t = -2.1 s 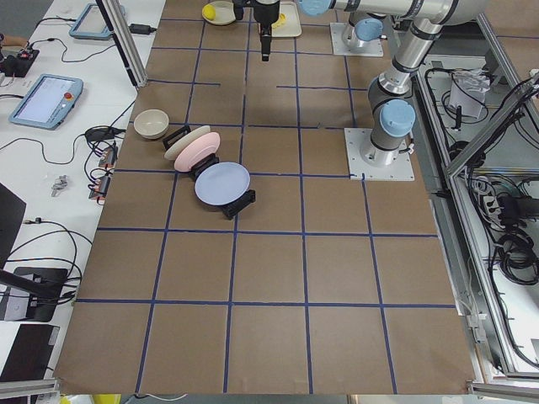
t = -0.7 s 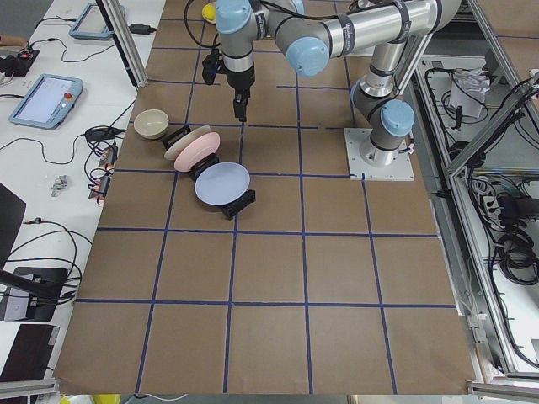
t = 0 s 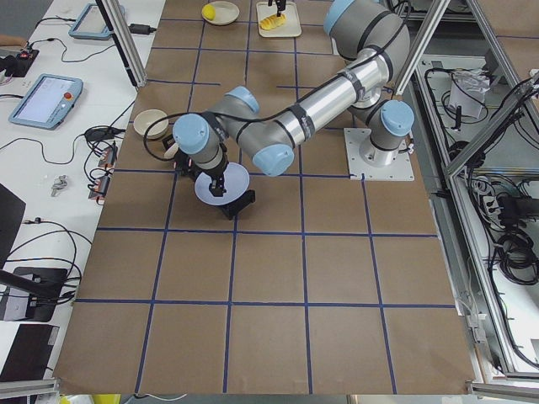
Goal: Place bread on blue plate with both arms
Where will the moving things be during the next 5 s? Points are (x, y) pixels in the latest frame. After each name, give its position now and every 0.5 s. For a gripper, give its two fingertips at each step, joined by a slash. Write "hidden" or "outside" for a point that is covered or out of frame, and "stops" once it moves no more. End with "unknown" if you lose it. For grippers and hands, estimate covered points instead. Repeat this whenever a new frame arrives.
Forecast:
blue plate: (222, 183) (222, 183) (222, 183) (222, 183) (222, 182) hidden hidden (242, 167) (259, 138) (262, 94) hidden
yellow bread: (272, 22) (272, 22) (272, 22) (271, 18) (269, 11) (269, 4) (274, 6) (279, 9) stops
robot's left gripper: (224, 191)/(226, 165) (222, 209)/(222, 184) (224, 212)/(223, 188) (224, 206)/(223, 190) (221, 200)/(221, 194) (218, 199)/(218, 195) (222, 199)/(222, 196) (233, 187)/(233, 183) (248, 148)/(249, 144) (252, 102)/(252, 98) (241, 81)/(242, 77)
robot's right gripper: (278, 17)/(270, 7) (278, 22)/(271, 14) (278, 26)/(272, 18) (274, 20)/(271, 16) (270, 11)/(269, 10) (270, 2)/(270, 1) (276, 6)/(276, 5) (280, 9)/(279, 8) stops

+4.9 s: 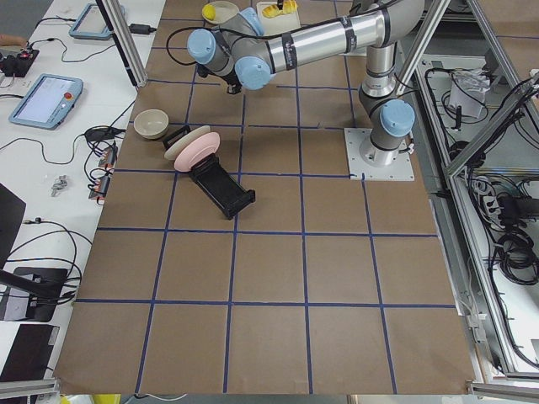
yellow bread: (280, 9) (280, 9) (280, 9) (280, 10) (280, 11) (280, 12) (271, 32) (259, 56) (251, 74) (251, 79) (251, 81)
robot's left gripper: (245, 84)/(245, 81) (236, 74)/(236, 71) (239, 73)/(240, 70) (241, 80)/(241, 77) (241, 83)/(241, 80) (241, 88)/(240, 81) (238, 91)/(236, 71) (246, 89)/(246, 71) (256, 76)/(257, 59) (252, 69)/(254, 52) (251, 68)/(253, 51)
robot's right gripper: (281, 10)/(280, 9) (280, 10)/(280, 9) (280, 10)/(280, 9) (281, 11)/(280, 9) (281, 11)/(281, 10) (282, 12)/(281, 10) (269, 20)/(269, 18) (249, 46)/(249, 43) (248, 68)/(246, 63) (246, 70)/(242, 60) (243, 42)/(239, 30)

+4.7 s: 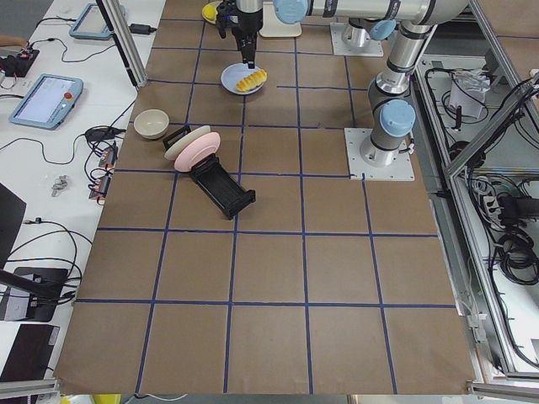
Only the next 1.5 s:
robot's right gripper: (245, 62)/(240, 50) (247, 22)/(244, 10) outside outside

